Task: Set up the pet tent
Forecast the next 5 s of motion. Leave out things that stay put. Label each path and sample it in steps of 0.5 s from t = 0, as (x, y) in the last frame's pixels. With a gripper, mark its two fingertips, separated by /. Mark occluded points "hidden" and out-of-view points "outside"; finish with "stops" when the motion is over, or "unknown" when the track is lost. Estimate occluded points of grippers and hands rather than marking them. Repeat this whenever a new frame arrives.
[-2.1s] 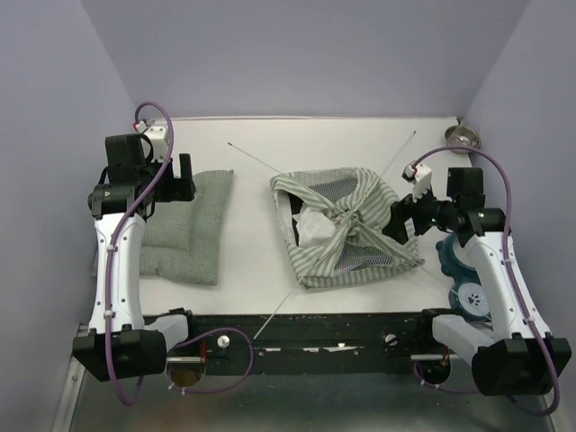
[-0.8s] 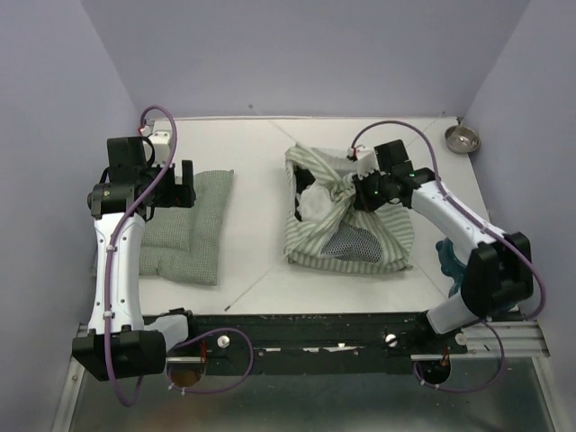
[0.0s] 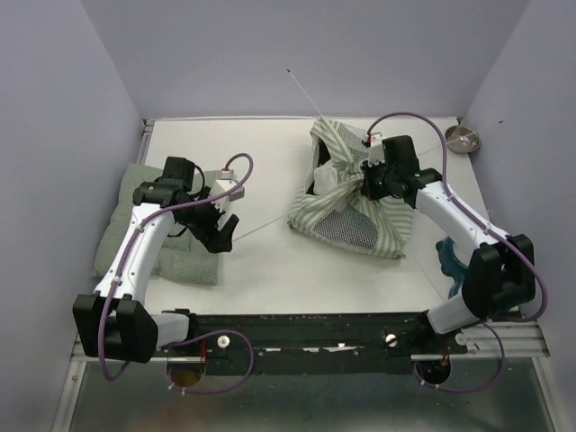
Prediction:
green striped pet tent with poles: (353, 193) (349, 200) (347, 201) (350, 199) (356, 196) (362, 192) (370, 189) (378, 189) (378, 189) (372, 195) (354, 209)
small steel bowl: (462, 139) (462, 139) (462, 139) (462, 139) (461, 135) (459, 131) (458, 127) (457, 128) (457, 128) (457, 126) (457, 121)
robot's left gripper: (217, 227)/(232, 247) (235, 246)/(235, 246) (246, 232)/(246, 232) (254, 231)/(254, 231) (256, 234)/(256, 234) (206, 196)/(231, 214) (251, 212)/(267, 235) (301, 203)/(317, 227) (320, 188)/(335, 209) (326, 207)/(326, 207) (284, 214)/(284, 214)
robot's right gripper: (363, 191)/(363, 191) (357, 193)/(359, 192) (348, 208)/(361, 185) (280, 237)/(275, 216) (263, 224)/(261, 218) (275, 201)/(275, 201) (290, 160)/(290, 160) (292, 162)/(292, 162) (292, 162)/(292, 162) (293, 162)/(293, 162) (307, 187)/(307, 187)

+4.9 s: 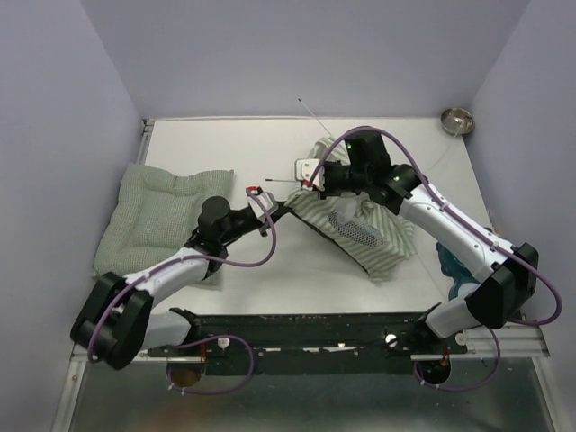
green striped pet tent with poles: (356, 209) (343, 212) (330, 215) (319, 218) (316, 219) (314, 219) (312, 221) (311, 224) stops
robot's left gripper: (292, 207)/(292, 207) (259, 228)/(259, 228) (254, 235)/(254, 235) (249, 236)/(249, 236) (248, 237)/(248, 237) (247, 238)/(247, 238) (246, 241)/(246, 241) (243, 249)/(243, 249) stops
robot's right gripper: (305, 181)/(305, 181) (304, 205)/(304, 205) (299, 215)/(299, 215) (292, 215)/(288, 200) (289, 244)/(282, 232) (267, 251)/(262, 241) (264, 243)/(264, 243) (273, 226)/(273, 226) (273, 231)/(273, 231) (270, 235)/(270, 235) (265, 236)/(265, 236)

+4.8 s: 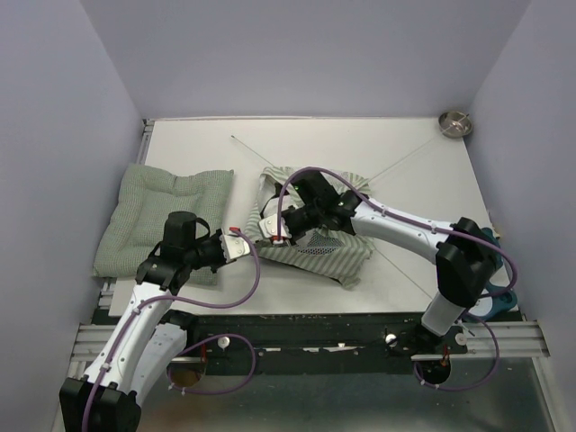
robot's left gripper: (244, 249)/(244, 249) (243, 248)/(243, 248) (239, 244)/(239, 244) (238, 245)/(238, 245) (233, 241)/(237, 249) (230, 239)/(237, 257) (236, 248)/(236, 249) (237, 249)/(237, 249) (237, 250)/(237, 250) (236, 245)/(240, 256) (260, 233)/(268, 247)
robot's right gripper: (267, 237)/(267, 237) (261, 236)/(261, 236) (259, 237)/(259, 237) (257, 235)/(257, 235) (257, 234)/(257, 234) (258, 235)/(258, 235) (260, 236)/(260, 236) (260, 234)/(260, 234) (264, 237)/(261, 228) (282, 235)/(278, 223) (332, 204)/(342, 192)

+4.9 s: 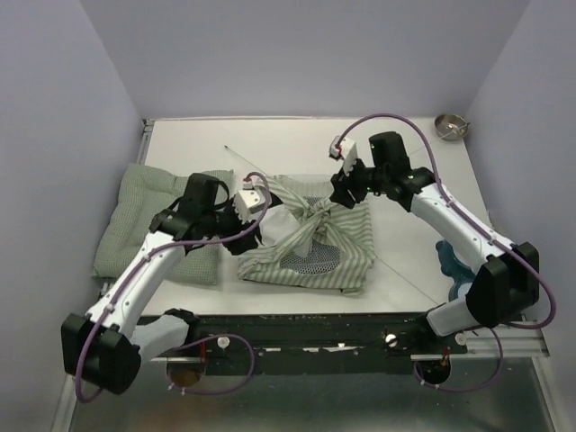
robot's left gripper: (251, 230)/(259, 245) (266, 245)/(271, 250) (271, 248)/(276, 255) (273, 256)/(273, 256) (265, 264)/(265, 264) (269, 259)/(269, 259) (268, 262)/(268, 262) (267, 257)/(267, 257) (262, 250)/(265, 254) (232, 252)/(236, 265) (234, 250)/(237, 257)
robot's right gripper: (329, 199)/(338, 185) (329, 223)/(341, 214) (325, 227)/(335, 220) (329, 222)/(329, 222) (335, 215)/(335, 215) (335, 220)/(342, 216) (313, 235)/(314, 218) (295, 245)/(292, 228) (292, 237)/(292, 237) stops

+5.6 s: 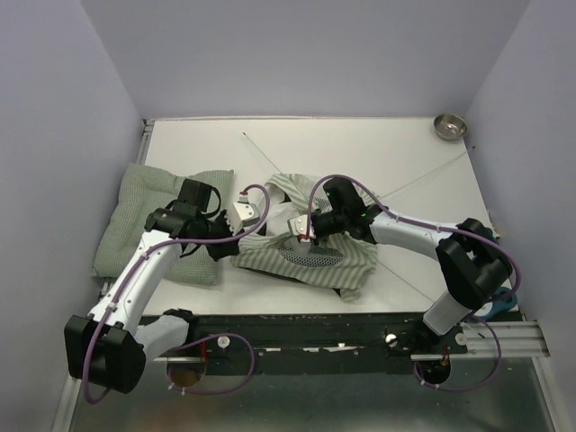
green striped pet tent with poles: (311, 235) (313, 236) (315, 236) (313, 236) (312, 236) (311, 236) (301, 230) (297, 229) (297, 225) (296, 204) (290, 146)
robot's left gripper: (240, 251)/(240, 251) (252, 260)/(252, 260) (262, 252)/(262, 252) (257, 247)/(259, 249) (256, 240)/(260, 246) (264, 249)/(264, 249) (252, 247)/(252, 247) (247, 246)/(247, 246) (244, 242)/(244, 242) (224, 177)/(247, 199) (192, 114)/(229, 129)
robot's right gripper: (292, 233)/(292, 233) (291, 236)/(291, 236) (291, 237)/(291, 237) (289, 237)/(289, 237) (287, 237)/(287, 237) (287, 236)/(287, 236) (308, 221)/(307, 214) (333, 207)/(329, 187) (327, 216)/(326, 213) (329, 178)/(329, 178) (335, 137)/(335, 137)

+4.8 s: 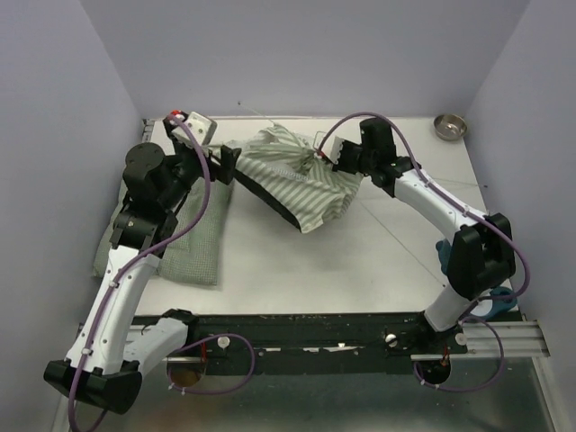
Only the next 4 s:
green striped pet tent with poles: (295, 175) (283, 120) (298, 77) (352, 31) (371, 26) (359, 35) (362, 36) (367, 35) (369, 37)
robot's left gripper: (208, 130)/(240, 148) (170, 105)/(211, 114) (177, 104)/(216, 112) (207, 107)/(240, 122) (260, 170)/(279, 188) (307, 224)/(321, 241) (313, 218)/(327, 239) (319, 217)/(332, 239) (331, 227)/(343, 250)
robot's right gripper: (333, 155)/(333, 155) (337, 113)/(337, 113) (361, 79)/(361, 79) (417, 4)/(417, 4) (404, 26)/(404, 26) (405, 43)/(405, 43) (411, 44)/(411, 44) (418, 40)/(418, 40) (419, 43)/(419, 43)

